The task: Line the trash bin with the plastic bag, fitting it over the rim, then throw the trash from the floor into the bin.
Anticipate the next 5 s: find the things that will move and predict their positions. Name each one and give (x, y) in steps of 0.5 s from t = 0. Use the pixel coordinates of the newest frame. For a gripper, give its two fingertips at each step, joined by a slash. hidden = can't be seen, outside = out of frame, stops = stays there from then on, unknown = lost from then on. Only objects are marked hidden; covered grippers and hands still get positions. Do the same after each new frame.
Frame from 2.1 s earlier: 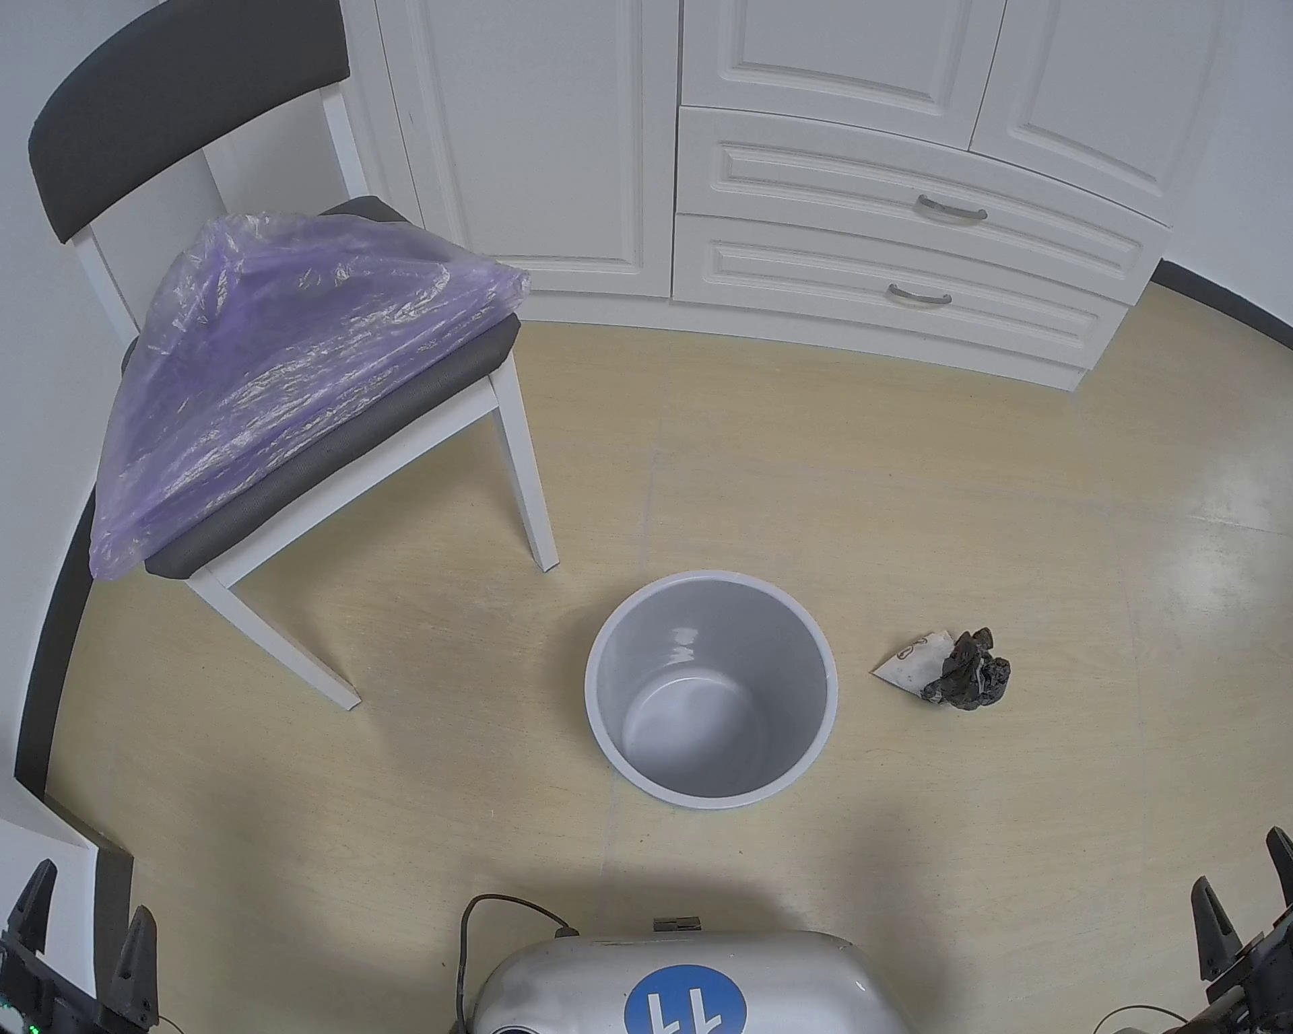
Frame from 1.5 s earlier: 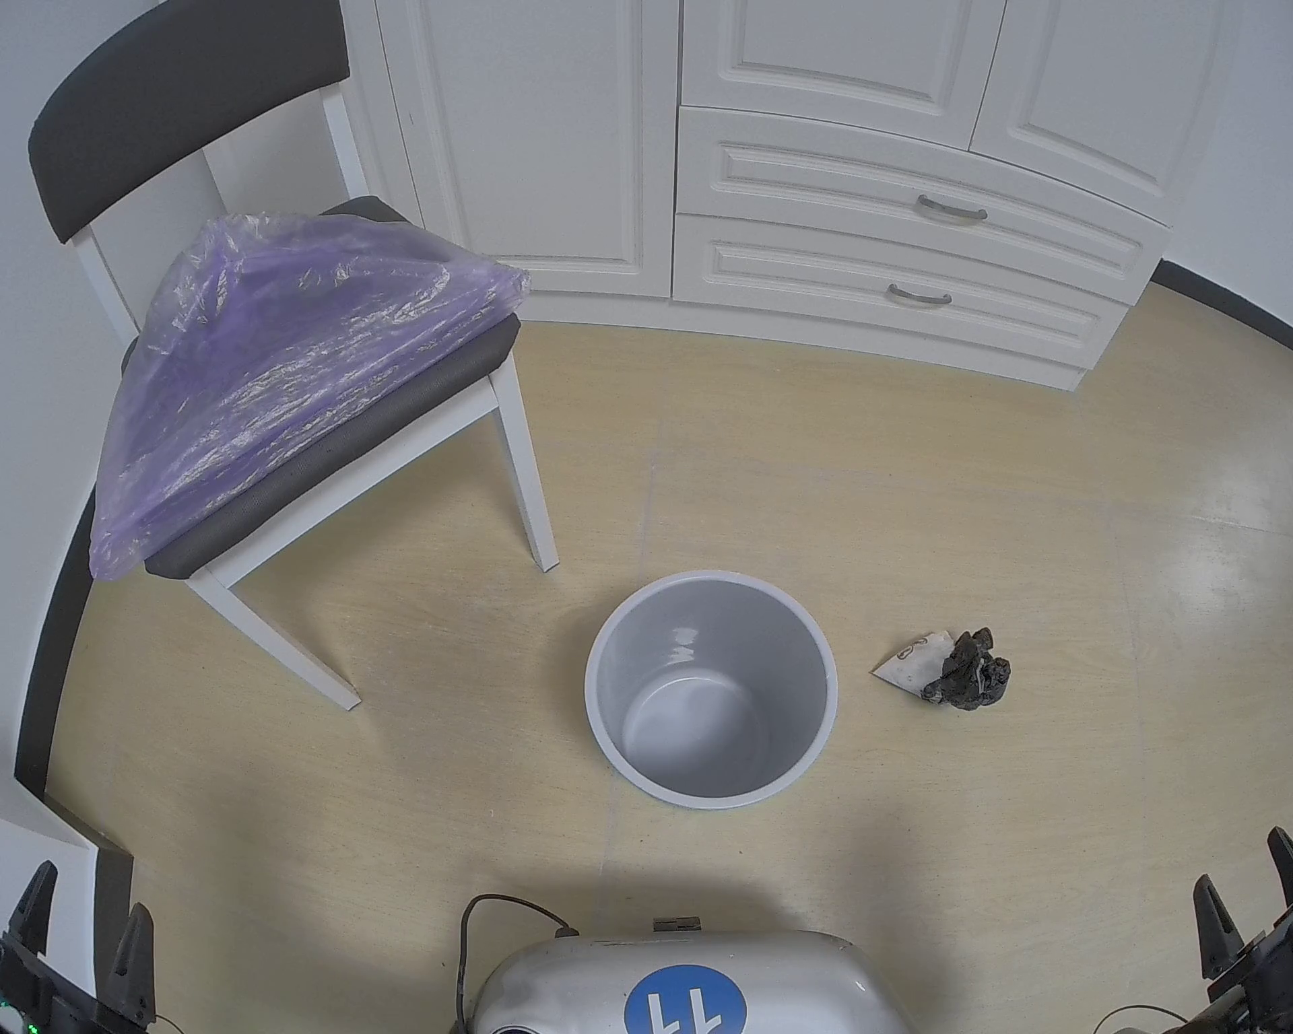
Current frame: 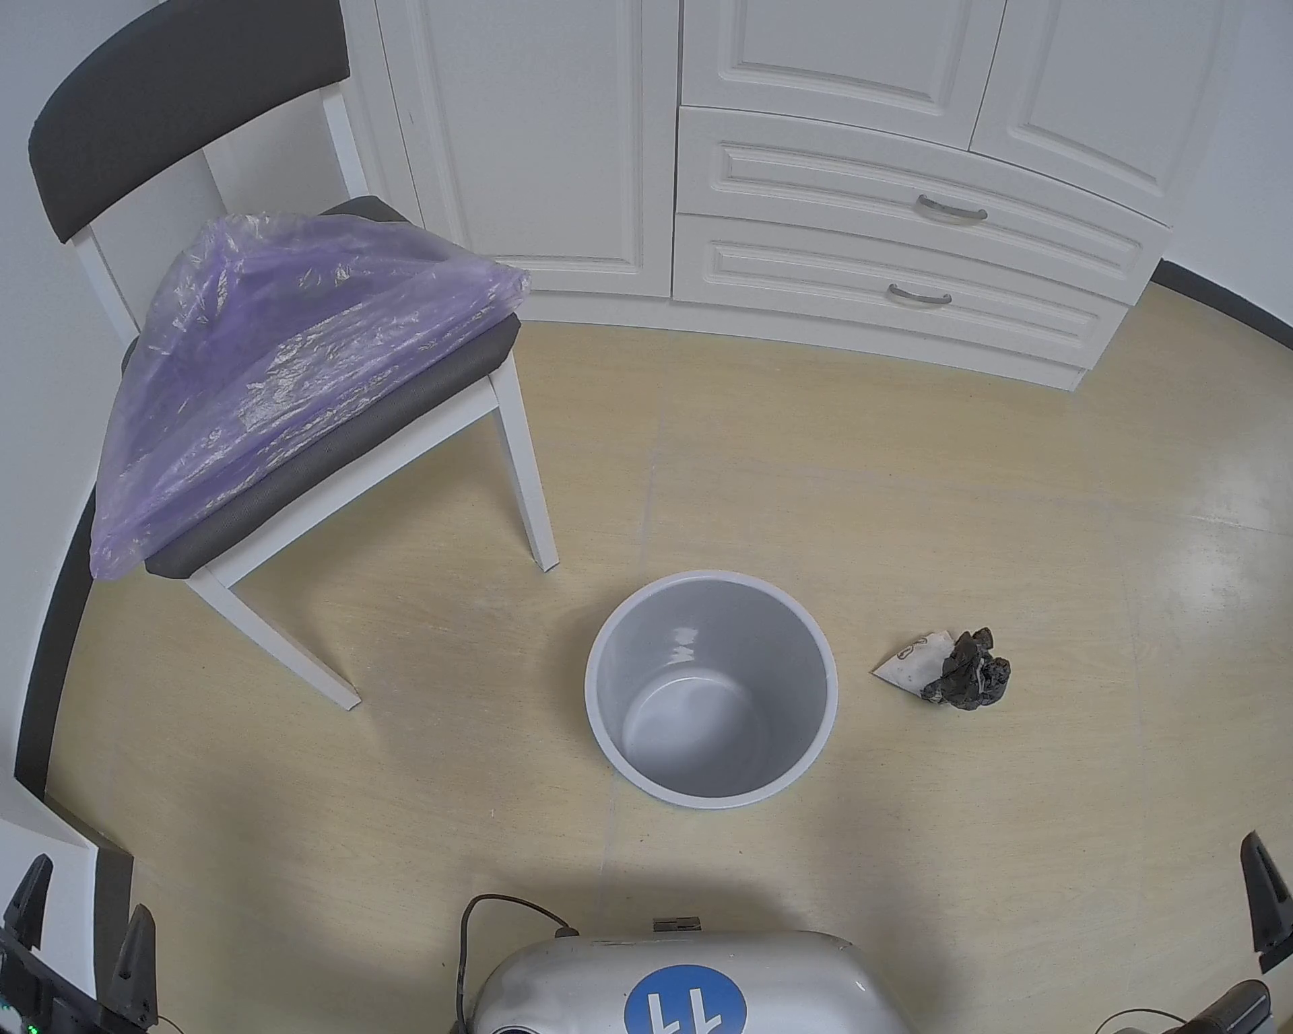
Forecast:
robot's left gripper: (48, 860)/(141, 907) (49, 858)/(143, 908) (48, 857)/(143, 907) outside outside/(55, 612) (21, 495)/(95, 566) (35, 512)/(102, 573) (28, 509)/(94, 565) (36, 523)/(103, 576) (46, 518)/(115, 558) (30, 479)/(106, 494)
robot's right gripper: (1249, 838)/outside outside (1254, 576)/outside (1239, 580)/(1287, 545) (1245, 450)/outside (1211, 457)/(1269, 478) (1196, 477)/(1258, 493) (1189, 478)/(1251, 496) (1192, 473)/(1253, 493) stops

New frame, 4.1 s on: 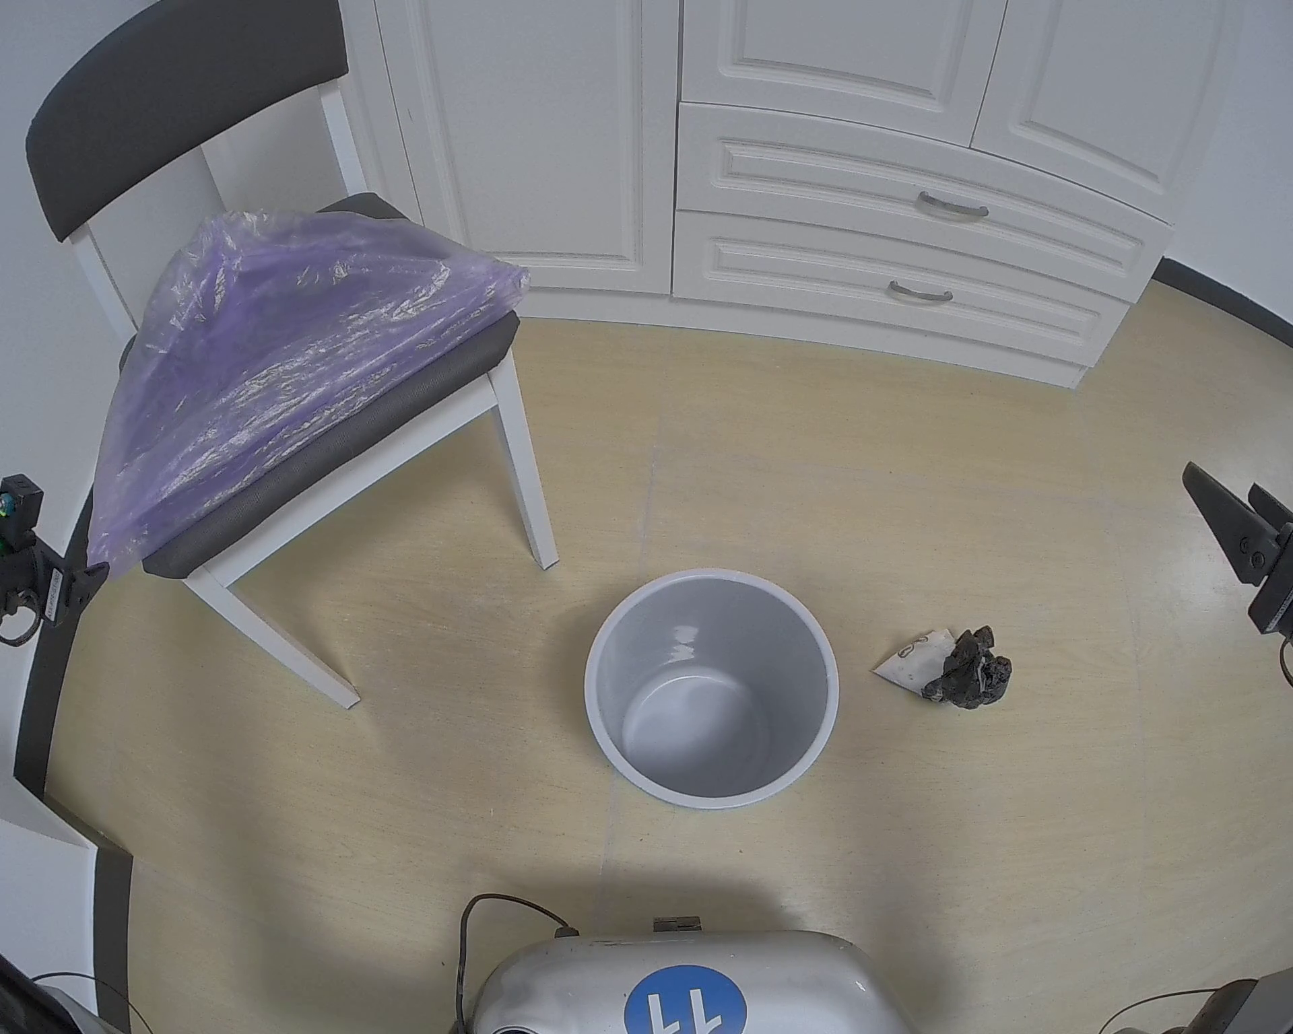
purple plastic bag: (277, 357) (284, 346) (287, 333) (287, 335) (285, 335) (278, 340) (286, 336) (307, 332) (330, 333) (371, 363) (412, 401)
robot's left gripper: (35, 515)/(101, 567) (48, 515)/(117, 552) (28, 487)/(104, 498) (30, 519)/(106, 517) (40, 526)/(110, 513) (67, 517)/(85, 514) (86, 508)/(90, 507) (125, 499)/(129, 499) (177, 482)/(182, 482) (300, 431)/(306, 433) (419, 558)/(427, 561)
robot's right gripper: (1192, 473)/(1253, 492) (1195, 470)/(1254, 490) (1199, 467)/(1257, 486) (1211, 449)/(1263, 473) (1239, 414)/(1277, 449) (1229, 437)/(1271, 466) (1188, 472)/(1242, 492) (1218, 370)/(1282, 416) (1157, 436)/(1245, 440) (1062, 565)/(1166, 514) (986, 598)/(1091, 556)

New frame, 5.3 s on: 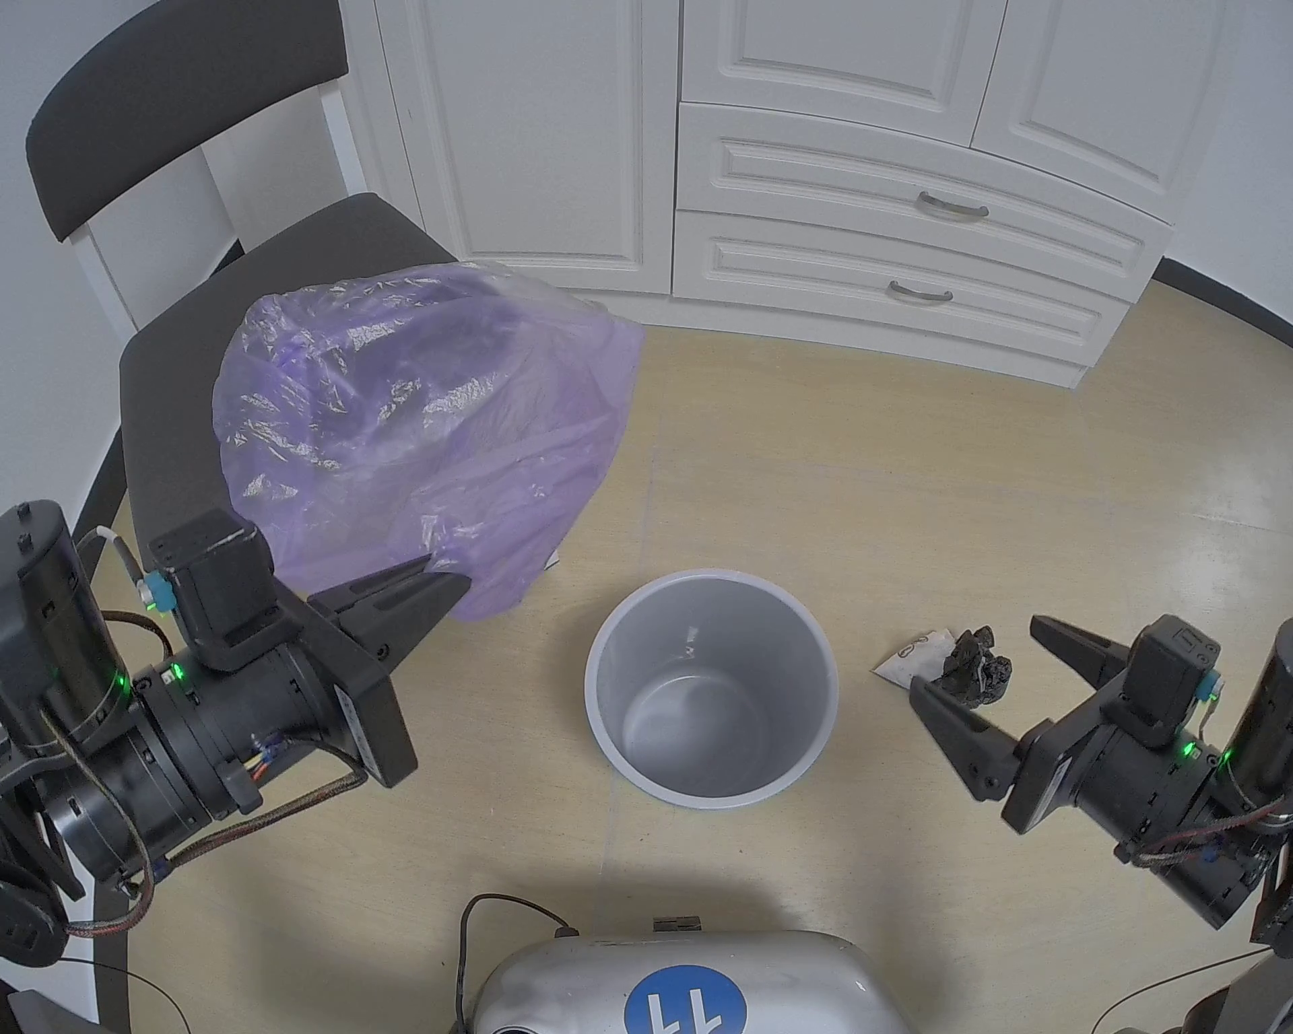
purple plastic bag: (422, 430) (461, 475) (475, 501) (552, 563) (628, 626) (625, 781) (560, 849) (502, 880) (537, 848) (570, 806) (582, 731)
robot's left gripper: (457, 563)/(466, 567) (493, 606)/(502, 612) (502, 637)/(511, 645) (480, 648)/(489, 657) (485, 675)/(494, 685) (518, 722)/(527, 733) (514, 705)/(522, 715) (538, 658)/(547, 665) (564, 541)/(573, 546) (572, 489)/(580, 492) (562, 371)/(570, 370)
robot's right gripper: (921, 684)/(1035, 626) (880, 723)/(997, 659) (871, 717)/(989, 657) (851, 728)/(968, 679) (889, 638)/(995, 616) (908, 627)/(1009, 607) (888, 695)/(985, 662) (841, 786)/(943, 725) (807, 784)/(911, 728) (810, 762)/(911, 719) (802, 774)/(903, 728)

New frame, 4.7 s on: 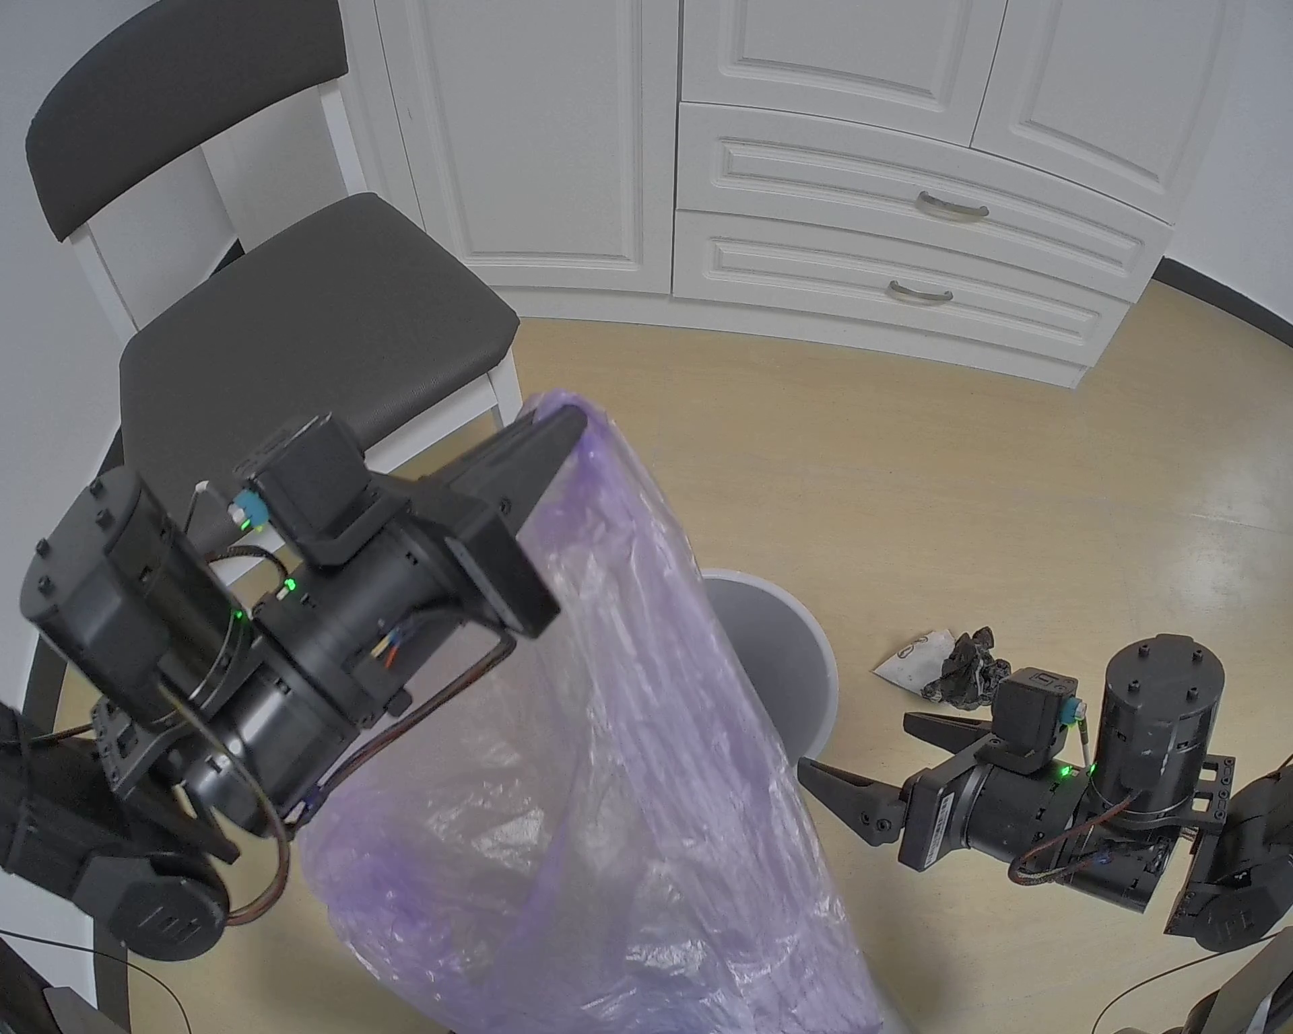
purple plastic bag: (580, 775) (584, 701) (515, 561) (531, 556) (547, 551) (568, 539) (577, 517) (554, 502) (534, 509) (531, 518) (537, 519)
robot's left gripper: (567, 408)/(576, 408) (556, 361)/(563, 360) (543, 309)/(549, 307) (531, 249)/(537, 245) (535, 225)/(542, 221) (569, 224)/(576, 220) (574, 182)/(581, 176) (533, 132)/(540, 125) stops
robot's right gripper: (806, 768)/(907, 723) (788, 790)/(891, 742) (742, 821)/(845, 778) (710, 799)/(809, 774) (702, 808)/(798, 791) (682, 799)/(778, 785) (669, 784)/(759, 776) (657, 793)/(745, 790) (636, 759)/(721, 775) (607, 809)/(695, 819) (602, 817)/(689, 828)

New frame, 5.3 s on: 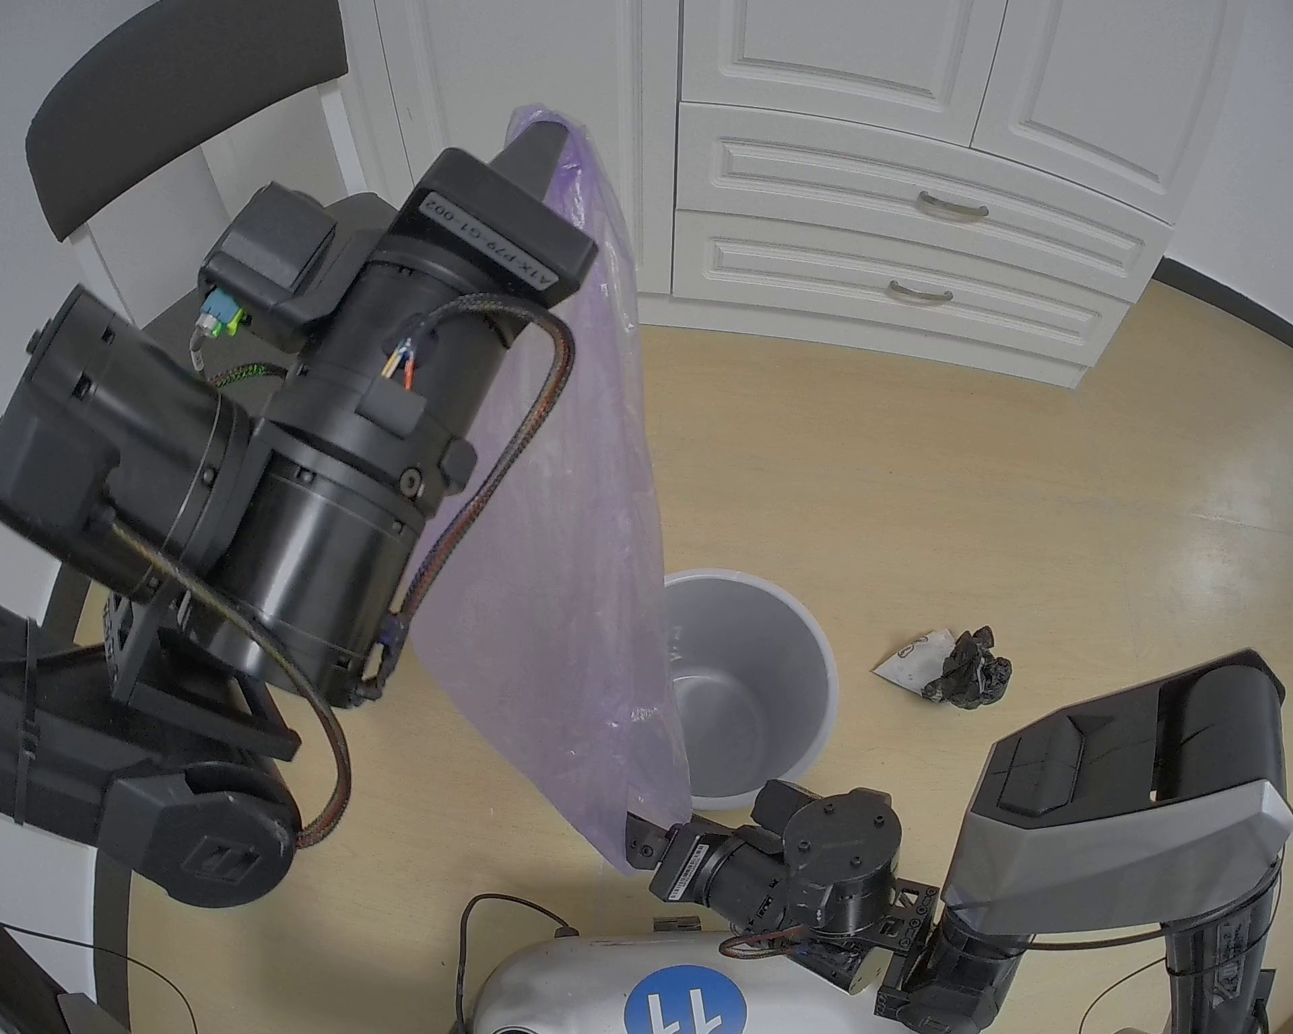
purple plastic bag: (543, 517) (533, 515) (567, 531) (687, 514) (746, 550) (784, 601) (823, 652) (815, 653) (797, 642) (778, 630) (768, 616)
robot's left gripper: (547, 133)/(554, 126) (561, 145)/(568, 139) (557, 192)/(564, 187) (534, 216)/(541, 211) (588, 464)/(596, 464) (583, 566)/(590, 568) (586, 581)/(593, 583) (550, 607)/(557, 610) (472, 608)/(479, 611) (448, 593)/(455, 597) (424, 592)/(431, 595)
robot's right gripper: (597, 804)/(684, 818) (640, 800)/(644, 801) (725, 725)/(730, 724) (925, 532)/(929, 532) (1012, 483)/(1016, 483) (1035, 485)/(1040, 485) (1014, 516)/(1019, 516) (1021, 518)/(1026, 518) (1063, 512)/(1068, 511) (1105, 566)/(1111, 564) (1123, 594)/(1128, 591)

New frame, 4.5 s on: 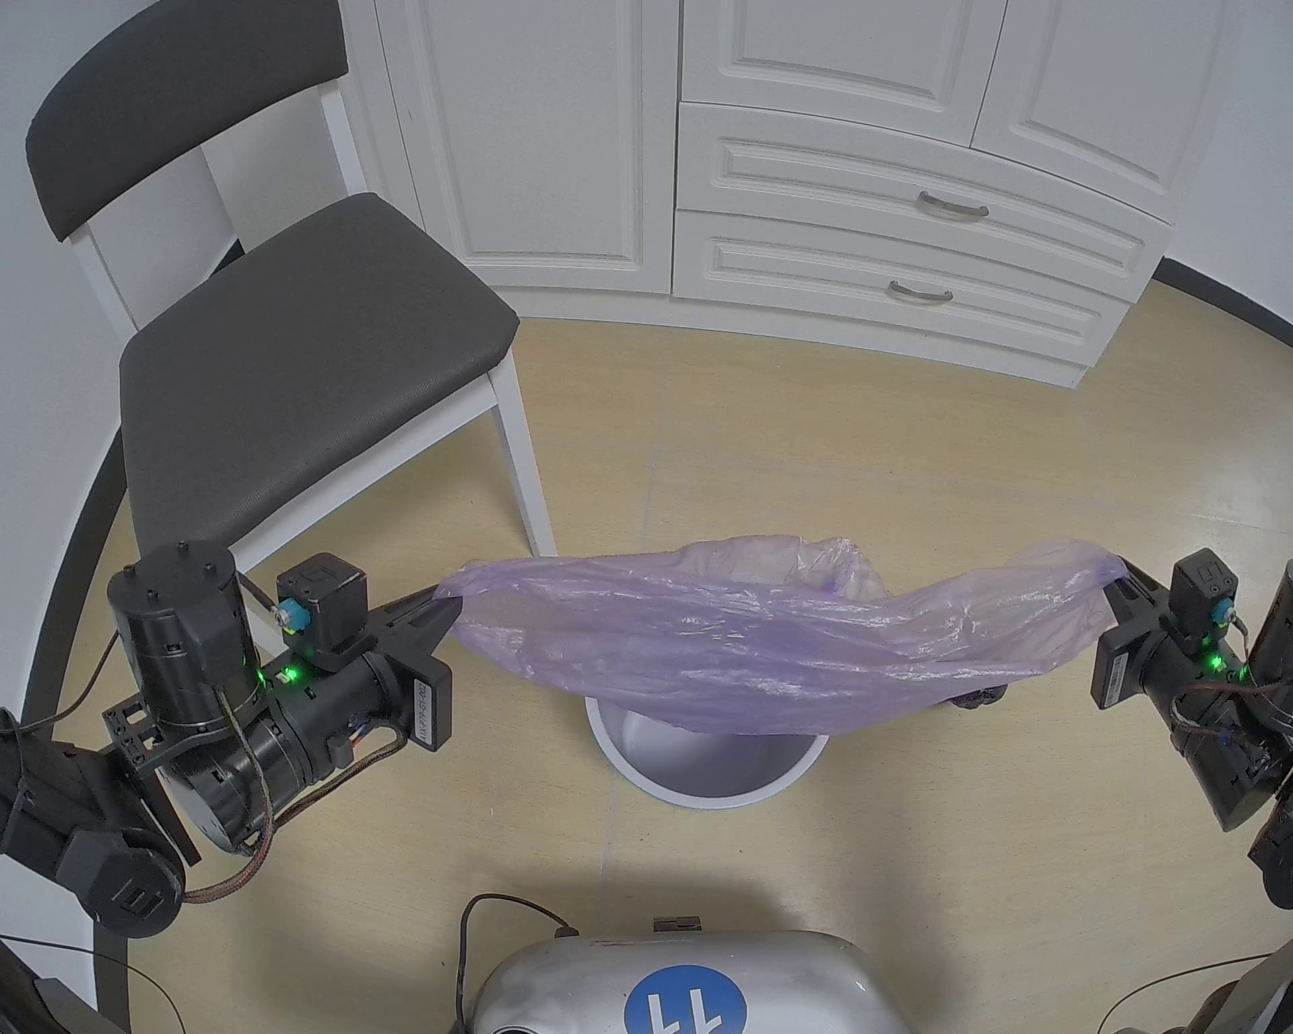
purple plastic bag: (778, 630) (768, 616) (766, 608) (788, 633) (768, 670) (748, 706) (733, 699) (756, 709) (766, 691) (752, 705) (725, 701)
robot's left gripper: (448, 593)/(455, 597) (424, 592)/(431, 595) (403, 569)/(410, 572) (515, 495)/(524, 498) (698, 607)/(708, 612) (742, 647)/(752, 651) (756, 616)/(765, 620) (776, 590)/(785, 592) (758, 582)/(765, 582) (752, 600)/(758, 600) (702, 593)/(707, 593)
robot's right gripper: (1105, 566)/(1111, 564) (1123, 594)/(1128, 591) (1118, 596)/(1124, 593) (1054, 579)/(1060, 576) (890, 621)/(896, 618) (828, 597)/(834, 595) (824, 623)/(830, 621) (821, 627)/(826, 626) (832, 599)/(837, 599) (822, 627)/(827, 627) (752, 603)/(757, 604)

